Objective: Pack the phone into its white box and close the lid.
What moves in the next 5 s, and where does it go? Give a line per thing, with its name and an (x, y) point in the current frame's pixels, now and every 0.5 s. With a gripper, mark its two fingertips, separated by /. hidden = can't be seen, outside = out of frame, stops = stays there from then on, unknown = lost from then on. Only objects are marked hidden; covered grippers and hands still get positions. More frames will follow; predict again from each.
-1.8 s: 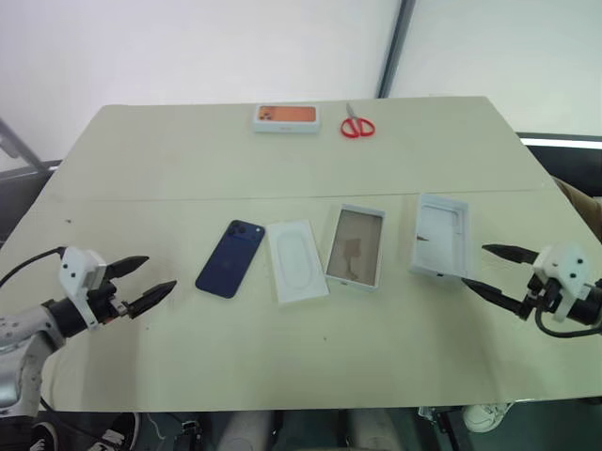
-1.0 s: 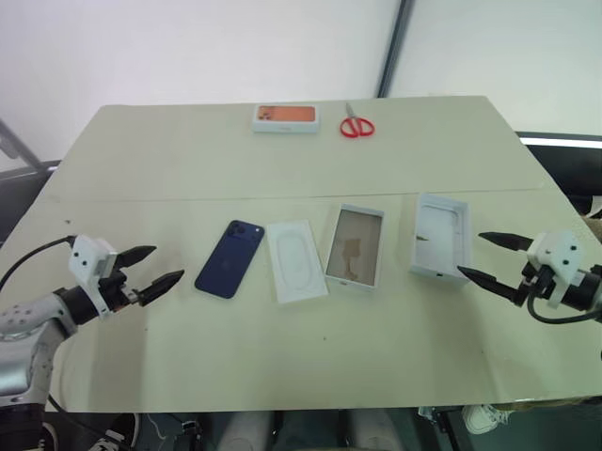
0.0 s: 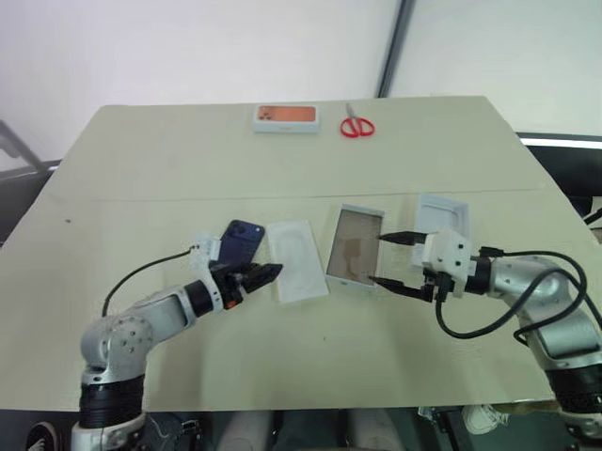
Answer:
white insert tray: (296, 261) (299, 261) (313, 256) (300, 246) (287, 227) (287, 213) (300, 222) (321, 245) (330, 257) (333, 264) (331, 266)
white box base with brown interior: (356, 247) (357, 248) (368, 248) (367, 248) (356, 250) (337, 262) (328, 270) stops
left gripper: (278, 267)/(283, 266) (293, 266)/(297, 263) (294, 271)/(296, 269) (282, 262)/(285, 260) (271, 244)/(273, 242) (271, 232)/(273, 230) (283, 241)/(285, 239) (302, 262)/(305, 260) (310, 272)/(313, 270) (318, 271)/(322, 268) (310, 260)/(315, 256)
right gripper: (378, 237)/(368, 276) (371, 238)/(362, 277) (371, 237)/(361, 276) (360, 256)/(355, 297) (347, 278)/(345, 294) (328, 299)/(326, 305) (338, 280)/(336, 308) (378, 248)/(371, 288) (387, 244)/(377, 283) (387, 245)/(377, 283) (384, 241)/(374, 279)

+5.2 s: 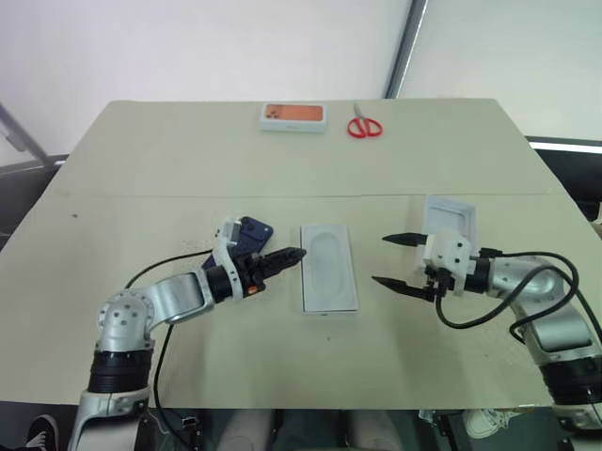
white insert tray: (328, 267) (327, 267) (326, 268) (322, 268) (319, 268) stops
white box base with brown interior: (329, 271) (328, 271) (326, 271) (322, 271) (319, 271) stops
left gripper: (303, 254)/(307, 251) (270, 243)/(279, 251) (238, 232)/(252, 252) (234, 226)/(251, 248) (236, 223)/(254, 246) (237, 223)/(254, 246) (233, 227)/(252, 247) (218, 236)/(236, 248) (195, 247)/(202, 247) (206, 264)/(211, 262) (216, 273)/(220, 271)
right gripper: (382, 239)/(372, 276) (352, 248)/(346, 270) (322, 258)/(321, 263) (310, 262)/(310, 264) (303, 263)/(303, 265) (300, 261)/(300, 263) (306, 254)/(306, 256) (293, 247)/(293, 250) (261, 243)/(261, 245) (263, 260)/(263, 263) (266, 260)/(266, 262)

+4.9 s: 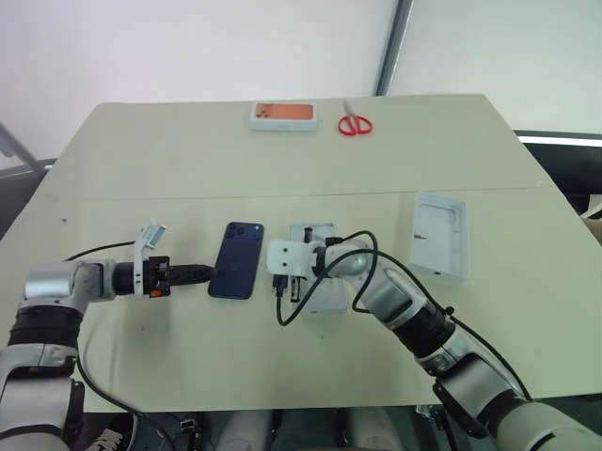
dark blue phone: (236, 260) (240, 261) (245, 261) (250, 261) (252, 262) (253, 261) (249, 255) (249, 256) (250, 256) (249, 255) (240, 241)
left gripper: (214, 274)/(218, 272) (222, 267)/(228, 265) (230, 266)/(239, 263) (235, 265)/(245, 261) (238, 266)/(249, 263) (240, 263)/(252, 260) (259, 261)/(268, 258) (254, 263)/(265, 259) (253, 266)/(259, 263) (250, 267)/(255, 264) (242, 250)/(247, 247)
right gripper: (267, 259)/(267, 262) (263, 261)/(263, 263) (264, 260)/(264, 263) (270, 259)/(270, 262) (271, 259)/(271, 262) (273, 259)/(273, 262) (268, 260)/(268, 262) (267, 260)/(267, 263) (269, 260)/(269, 263) (270, 259)/(270, 263) (280, 252)/(276, 271)

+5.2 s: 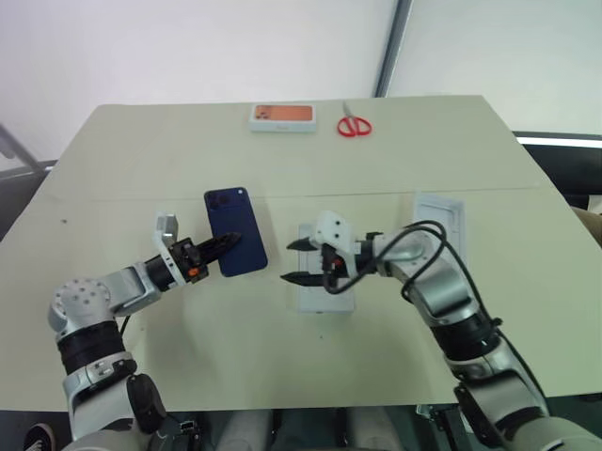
dark blue phone: (235, 231) (238, 236) (240, 237) (244, 238) (247, 240) (251, 238) (258, 236) (269, 245) (281, 252) (290, 258) (291, 261)
white insert tray: (325, 268) (325, 263) (324, 268) (323, 267) (320, 265) (306, 266) (291, 263) stops
white box base with brown interior: (325, 270) (325, 266) (324, 270) (323, 269) (320, 267) (306, 268) (291, 265) stops
left gripper: (238, 239)/(242, 236) (240, 242)/(244, 240) (243, 244)/(246, 241) (247, 246)/(251, 243) (250, 248)/(253, 245) (254, 246)/(258, 243) (260, 244)/(264, 241) (270, 253)/(273, 251) (279, 258)/(283, 255) (274, 255)/(281, 248) (263, 250)/(268, 246)
right gripper: (286, 247)/(280, 276) (312, 286)/(314, 317) (313, 270)/(312, 298) (316, 284)/(316, 308) (318, 293)/(317, 310) (303, 296)/(302, 312) (289, 283)/(287, 308) (319, 255)/(315, 300) (349, 251)/(340, 294) (346, 251)/(337, 293) (339, 247)/(331, 289)

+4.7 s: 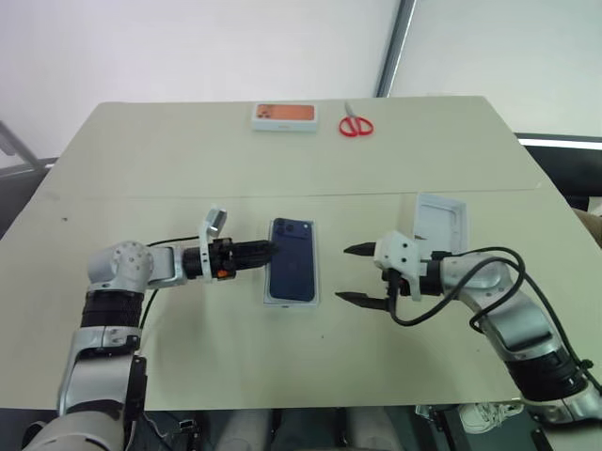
dark blue phone: (292, 259) (291, 262) (291, 262) (309, 259) (346, 268) (368, 272) (368, 272) (367, 272) (364, 272) stops
white insert tray: (291, 262) (291, 262) (291, 262) (309, 259) (347, 268) (369, 272) (369, 272) (368, 272) (365, 272) stops
white box base with brown interior: (291, 265) (291, 265) (291, 265) (309, 261) (347, 269) (369, 274) (369, 274) (368, 274) (365, 274) stops
white box lid with blue phone picture: (439, 237) (439, 237) (439, 237) (448, 241) (448, 241) (448, 241) (448, 241) (448, 240) (451, 238) stops
left gripper: (271, 256)/(278, 247) (258, 247)/(262, 245) (248, 264)/(251, 262) (281, 265)/(284, 262) (317, 272)/(319, 270) (337, 277)/(340, 276) (329, 271)/(332, 270) (320, 257)/(322, 256) (314, 252)/(317, 257) (308, 248)/(311, 257) (299, 233)/(309, 259)
right gripper: (343, 251)/(335, 293) (337, 244)/(328, 286) (324, 259)/(324, 262) (336, 260)/(336, 263) (372, 269)/(373, 272) (394, 276)/(395, 279) (393, 263)/(394, 265) (395, 245)/(395, 248) (402, 246)/(401, 251) (408, 246)/(406, 255) (425, 230)/(413, 253)

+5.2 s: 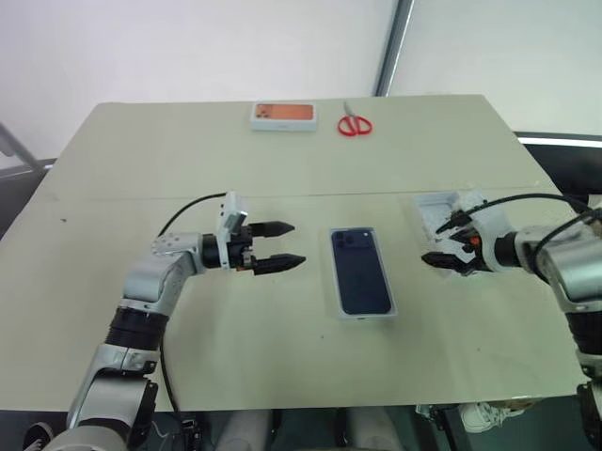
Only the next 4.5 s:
white box lid with blue phone picture: (451, 234) (451, 234) (451, 234) (449, 233) (401, 189) (327, 205) (301, 251) (305, 259) (329, 266) (349, 275)
left gripper: (295, 227)/(307, 258) (303, 227)/(315, 257) (304, 232)/(317, 261) (303, 230)/(317, 260) (289, 220)/(304, 247) (268, 204)/(283, 226) (276, 227)/(284, 241) (292, 265)/(294, 268) (316, 265)/(318, 267) (333, 264)/(336, 265)
right gripper: (435, 232)/(420, 257) (422, 258)/(418, 262) (417, 256)/(414, 259) (426, 250)/(425, 253) (385, 207)/(382, 209) (324, 233)/(320, 232) (301, 278)/(296, 278) (307, 275)/(302, 277) (360, 254)/(349, 264) (403, 236)/(396, 244)

